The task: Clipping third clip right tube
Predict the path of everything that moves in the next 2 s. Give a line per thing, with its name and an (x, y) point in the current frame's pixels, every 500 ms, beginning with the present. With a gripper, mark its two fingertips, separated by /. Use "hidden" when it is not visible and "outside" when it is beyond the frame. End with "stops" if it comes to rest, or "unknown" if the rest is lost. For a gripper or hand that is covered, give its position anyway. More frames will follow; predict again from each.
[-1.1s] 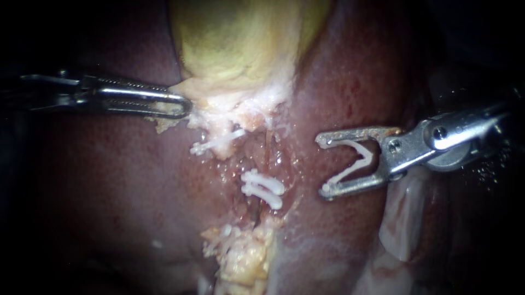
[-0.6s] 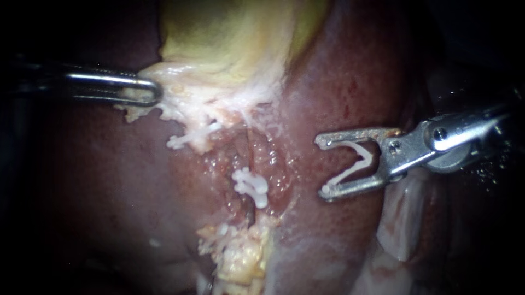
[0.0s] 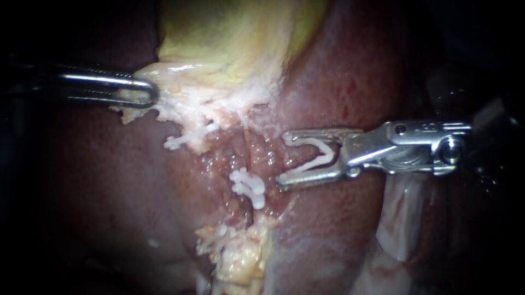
white surgical clip: (311, 157) (277, 155) (258, 150) (246, 149) (244, 148)
right gripper: (284, 137)/(278, 183) (252, 139)/(243, 181) (231, 136)/(224, 173) (216, 139)/(212, 167) (211, 142)/(211, 157)

